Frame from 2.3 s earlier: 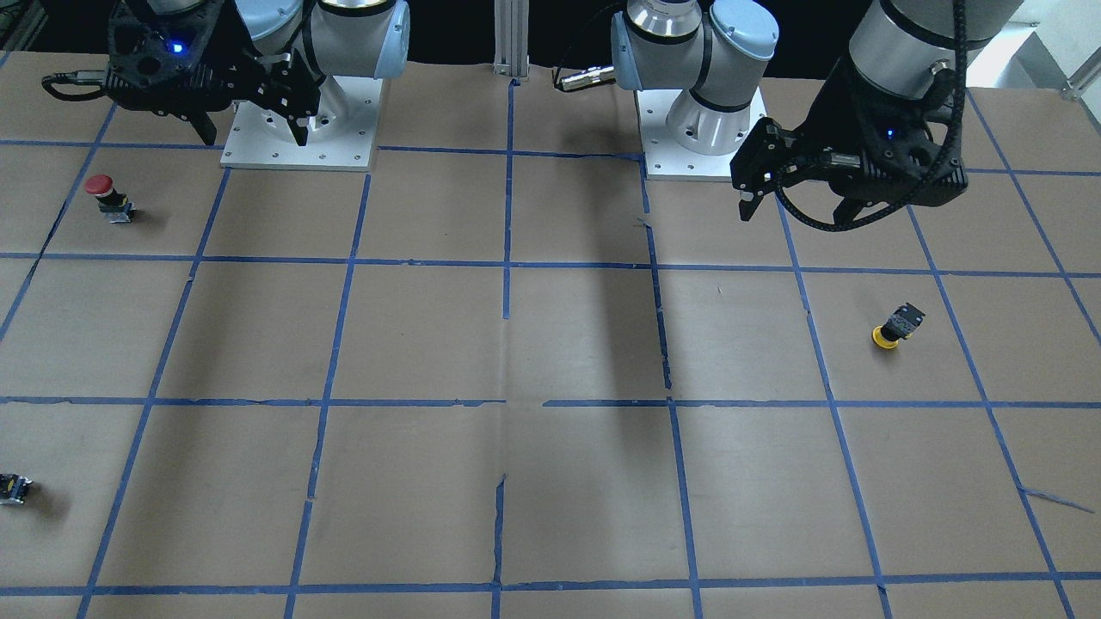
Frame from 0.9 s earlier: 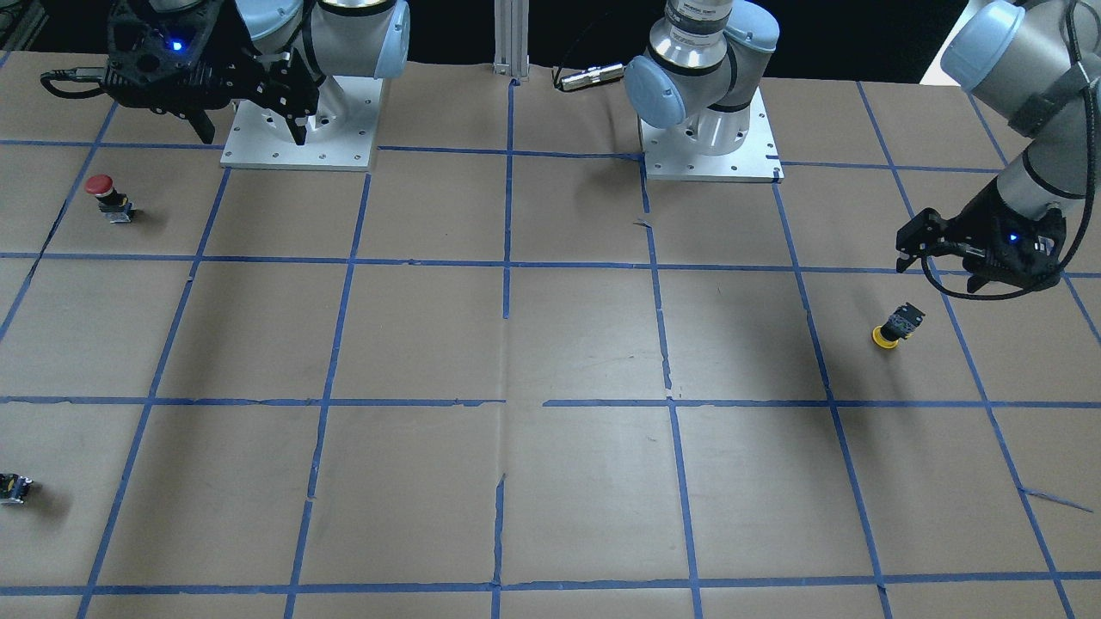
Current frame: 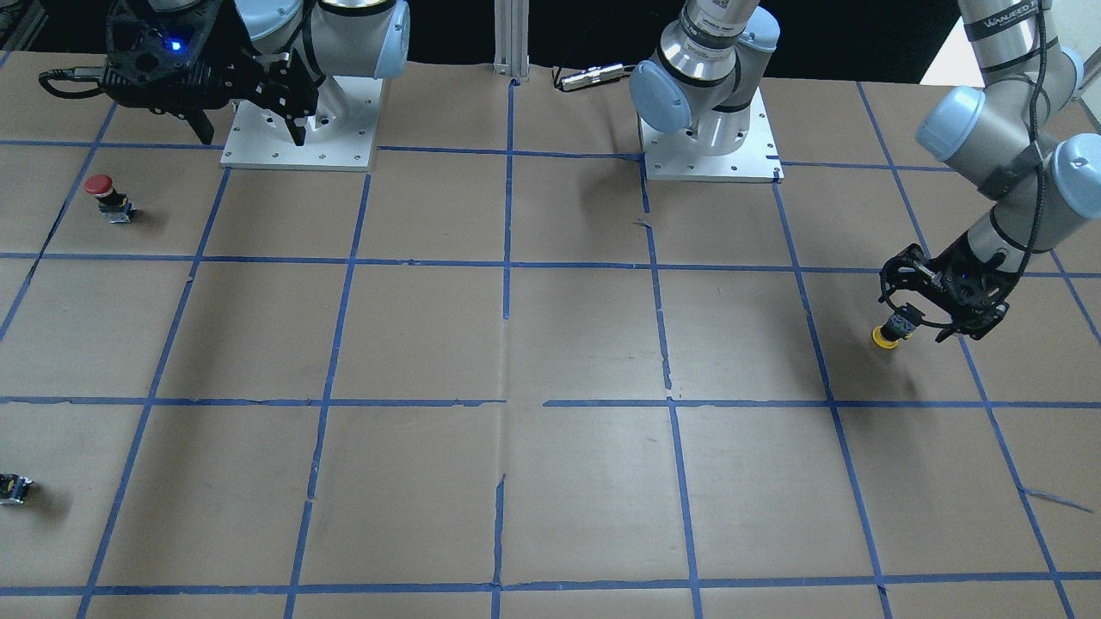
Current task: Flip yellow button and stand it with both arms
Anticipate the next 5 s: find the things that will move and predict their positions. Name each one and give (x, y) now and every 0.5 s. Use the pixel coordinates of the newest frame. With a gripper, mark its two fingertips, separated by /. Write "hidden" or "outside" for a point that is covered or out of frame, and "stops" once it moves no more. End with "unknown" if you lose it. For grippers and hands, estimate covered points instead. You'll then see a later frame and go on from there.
yellow push button: (896, 327) (896, 327) (896, 325) (895, 321) (866, 306) (742, 260) (588, 206) (528, 161) (481, 126) (468, 113) (454, 101)
robot's left gripper: (934, 337)/(882, 301) (928, 336)/(879, 303) (921, 331)/(882, 305) (915, 324)/(893, 308) (880, 305)/(858, 287) (806, 287)/(783, 263) (616, 212)/(596, 181) (527, 146)/(514, 105) (494, 127)/(490, 87) (477, 111)/(475, 71) (472, 109)/(469, 68)
robot's right gripper: (299, 140)/(216, 139) (299, 141)/(216, 140) (301, 145)/(218, 144) (293, 179)/(216, 165) (324, 190)/(268, 164) (379, 178)/(354, 143) (401, 157)/(386, 113) (372, 151)/(376, 101) (386, 122)/(396, 66) (397, 119)/(407, 60) (404, 135)/(414, 72)

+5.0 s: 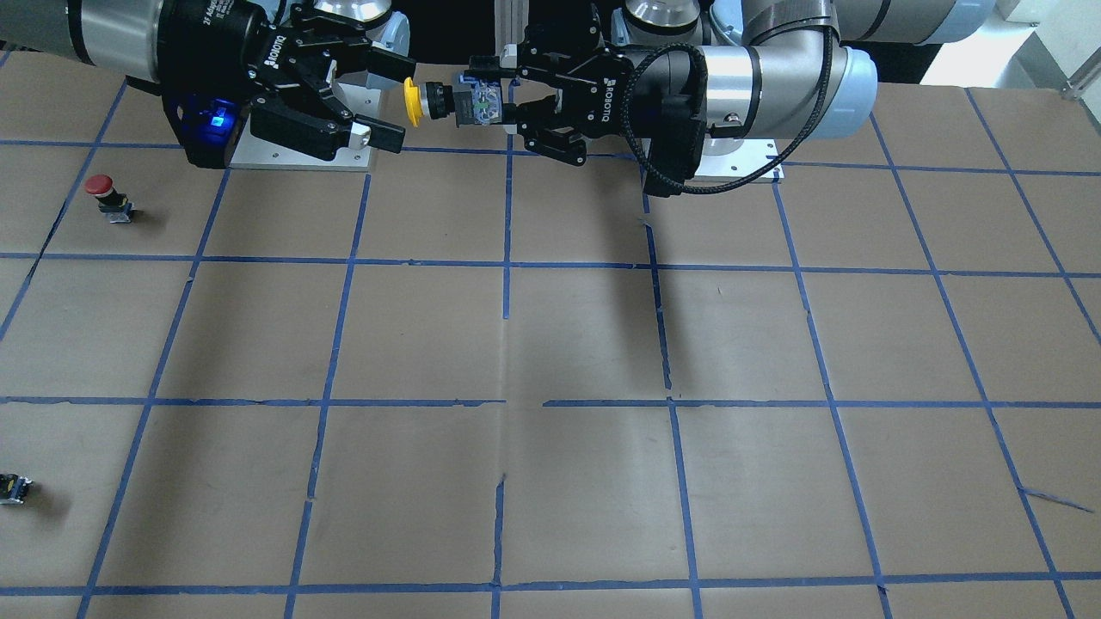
yellow push button: (454, 101) (450, 94) (447, 88) (447, 85) (437, 89) (399, 113) (362, 136) (299, 163) (202, 193) (105, 224) (60, 255)
robot's left gripper: (472, 109)/(469, 68) (466, 103)/(463, 62) (465, 97)/(462, 56) (465, 96)/(462, 54) (466, 94)/(462, 51) (483, 115)/(477, 25) (513, 177)/(487, 103) (576, 260)/(520, 213) (729, 256)/(653, 239) (799, 231)/(720, 223) (791, 230)/(711, 221)
robot's right gripper: (404, 135)/(414, 72) (426, 134)/(431, 71) (426, 129)/(431, 71) (434, 115)/(437, 77) (436, 105)/(438, 79) (428, 111)/(431, 86) (366, 151)/(368, 129) (307, 170)/(293, 162) (198, 183)/(173, 187) (111, 222)/(82, 235) (67, 258)/(41, 275)

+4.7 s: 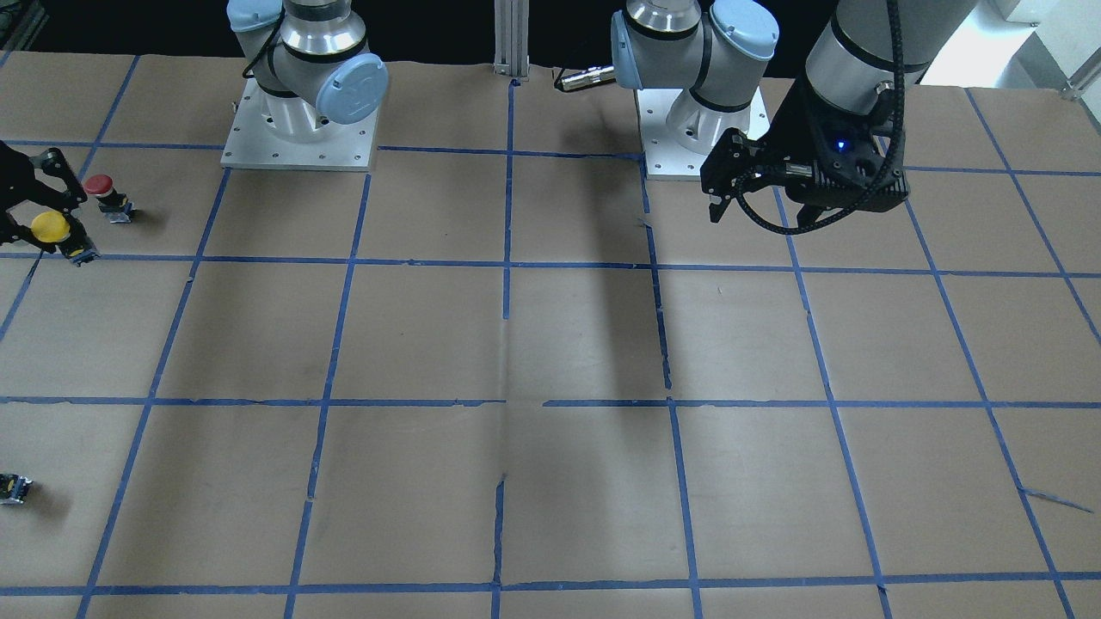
yellow push button: (64, 237) (56, 268) (49, 299) (45, 325) (55, 325) (60, 327) stops
robot's left gripper: (796, 226)/(716, 217) (783, 245)/(704, 236) (773, 255)/(693, 246) (773, 256)/(693, 248) (776, 255)/(696, 246) stops
robot's right gripper: (88, 233)/(59, 248) (63, 277)/(38, 296) (74, 299)/(53, 320) (63, 312)/(44, 334) (73, 310)/(57, 332) (79, 312)/(64, 335) (82, 303)/(57, 343) (69, 279)/(28, 331) (47, 242)/outside (130, 195)/(49, 212) (235, 154)/(155, 155)

